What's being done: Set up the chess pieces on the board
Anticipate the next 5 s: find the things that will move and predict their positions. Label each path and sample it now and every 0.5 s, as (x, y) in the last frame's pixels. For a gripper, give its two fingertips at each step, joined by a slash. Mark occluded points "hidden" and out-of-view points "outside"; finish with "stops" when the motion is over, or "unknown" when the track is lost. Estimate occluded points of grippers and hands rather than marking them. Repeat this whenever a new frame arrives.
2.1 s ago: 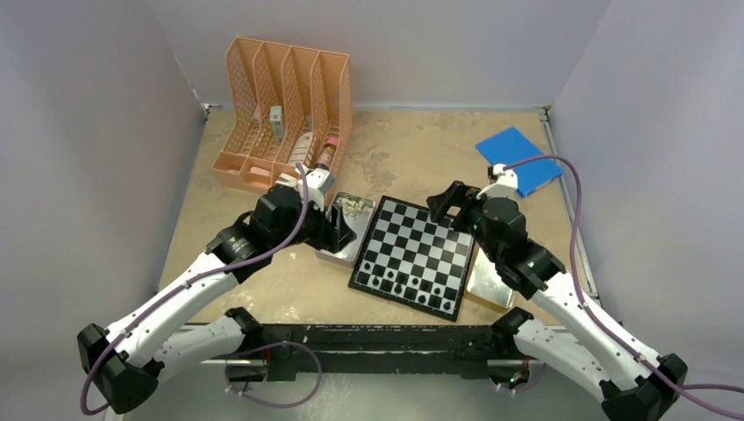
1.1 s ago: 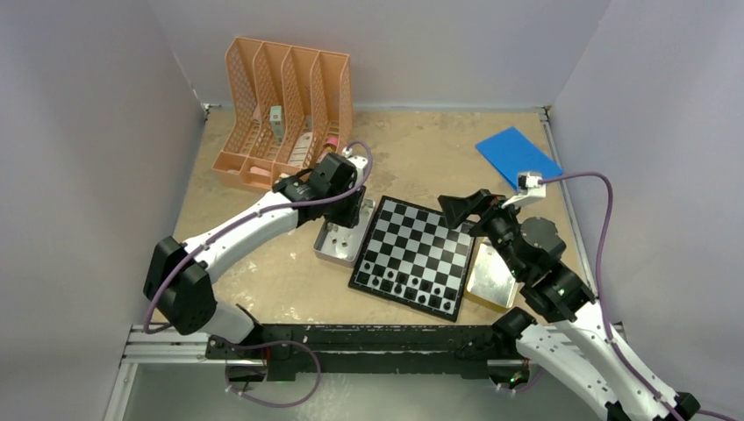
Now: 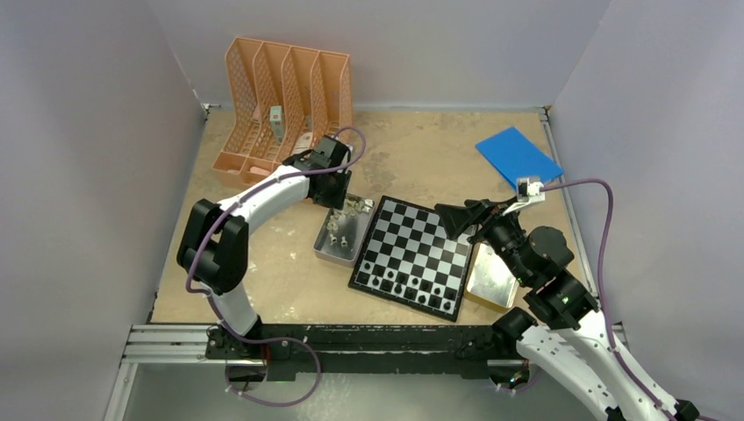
white chess bishop: (334, 216) (334, 216) (334, 216) (333, 216) (332, 216) (334, 213) (336, 208) (339, 203) (366, 204) (393, 206) (401, 208)
robot's left gripper: (331, 205)/(340, 207) (329, 208)/(338, 210) (330, 213)/(338, 215) (329, 214)/(337, 216) (330, 216)/(336, 217) (333, 214)/(334, 215) (335, 212)/(336, 213) (343, 201)/(345, 202) (376, 191)/(377, 192) (397, 203)/(398, 204) (402, 205)/(404, 206)
robot's right gripper: (437, 204)/(463, 200) (437, 203)/(463, 199) (437, 203)/(463, 199) (437, 203)/(463, 199) (437, 203)/(463, 199) (437, 203)/(463, 199) (435, 203)/(462, 199) (431, 204)/(458, 200) (438, 204)/(466, 202) (451, 201)/(478, 199) (458, 202)/(485, 200)

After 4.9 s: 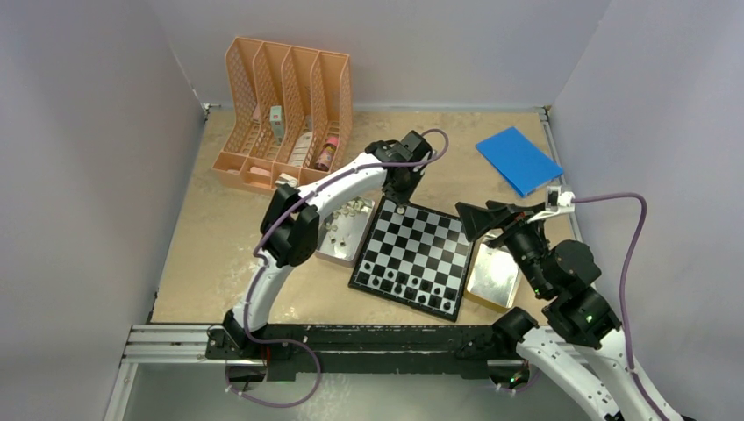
robot's left gripper: (401, 205)/(403, 206) (407, 206)/(408, 207) (409, 208)/(410, 209) (409, 208)/(411, 209) (411, 207)/(412, 208) (411, 207)/(412, 208) (413, 207)/(415, 208) (413, 201)/(421, 205) (393, 193)/(402, 198) (349, 189)/(358, 191) (343, 195)/(351, 197)

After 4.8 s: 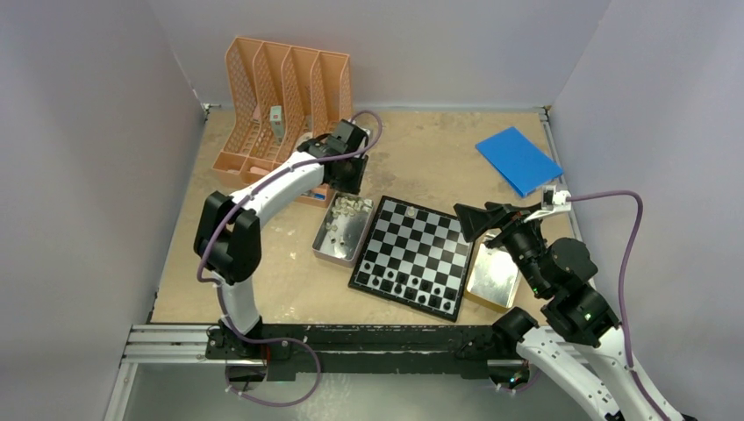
white chess bishop: (343, 205) (343, 205) (343, 205) (342, 201) (356, 199) (406, 201) (426, 210) (431, 215) (437, 219) stops
robot's left gripper: (348, 190)/(357, 192) (342, 198)/(350, 200) (343, 204)/(351, 206) (344, 208)/(348, 208) (351, 192)/(355, 193) (409, 198)/(412, 200) (432, 209)/(435, 210) (436, 216)/(439, 218) (439, 219)/(442, 221) stops
robot's right gripper: (456, 203)/(484, 201) (456, 203)/(484, 201) (456, 203)/(484, 201) (455, 204)/(483, 201) (455, 204)/(483, 201) (468, 201)/(495, 197) (492, 201)/(517, 197) stops

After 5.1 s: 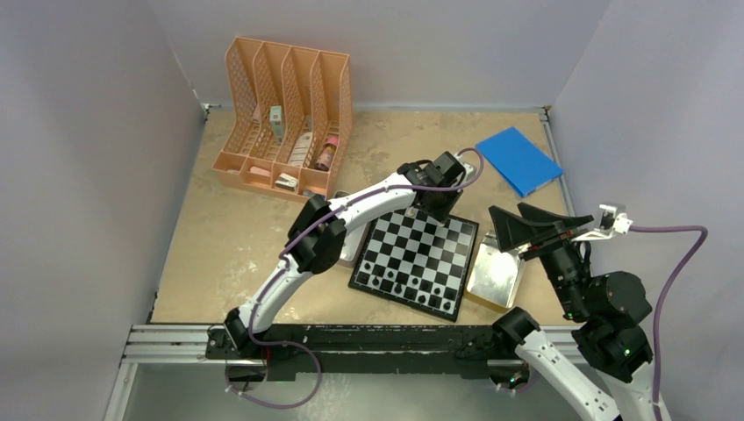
robot's left gripper: (441, 219)/(445, 222) (443, 218)/(447, 221) (442, 218)/(448, 221) (445, 217)/(451, 221) (446, 217)/(452, 221) (442, 203)/(451, 209) (373, 187)/(382, 189) (353, 197)/(359, 198) (351, 203)/(356, 204) (349, 208)/(353, 208) (348, 211)/(350, 211)
robot's right gripper: (492, 204)/(517, 201) (493, 204)/(518, 201) (492, 204)/(517, 201) (490, 205)/(516, 202) (490, 205)/(516, 202) (486, 203)/(513, 200) (461, 200)/(488, 198) (448, 202)/(474, 200) stops

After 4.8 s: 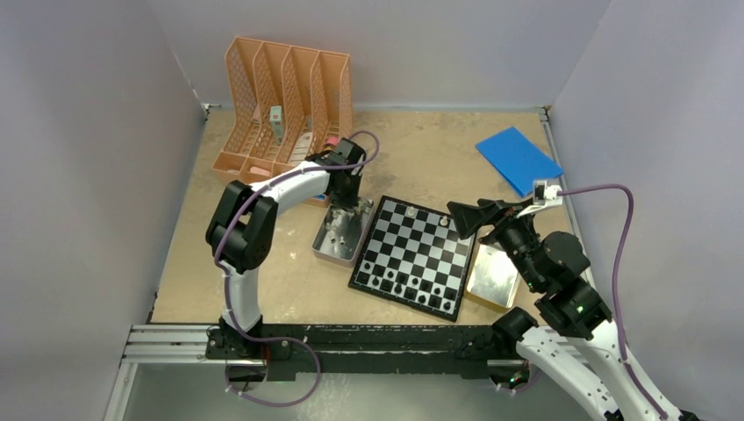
white chess knight: (348, 208) (363, 200) (384, 198) (395, 204) (399, 207) stops
robot's left gripper: (349, 209)/(352, 210) (353, 200)/(356, 200) (391, 195)/(393, 196) (396, 209)/(399, 210) stops

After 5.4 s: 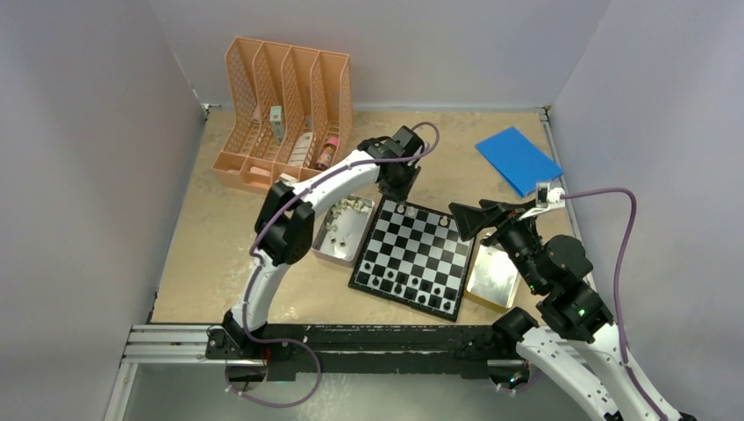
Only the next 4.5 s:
white chess pawn: (331, 226) (331, 226) (331, 226) (331, 226) (331, 226) (331, 226) (335, 222) (347, 211) (375, 208) (383, 215)
robot's left gripper: (397, 199)/(405, 203) (373, 197)/(379, 199) (338, 210)/(345, 211) (336, 215)/(343, 217) (333, 218)/(340, 219) (332, 223)/(339, 224) (334, 225)/(338, 226) (350, 210)/(353, 211) (379, 206)/(383, 207) (382, 214)/(385, 215)

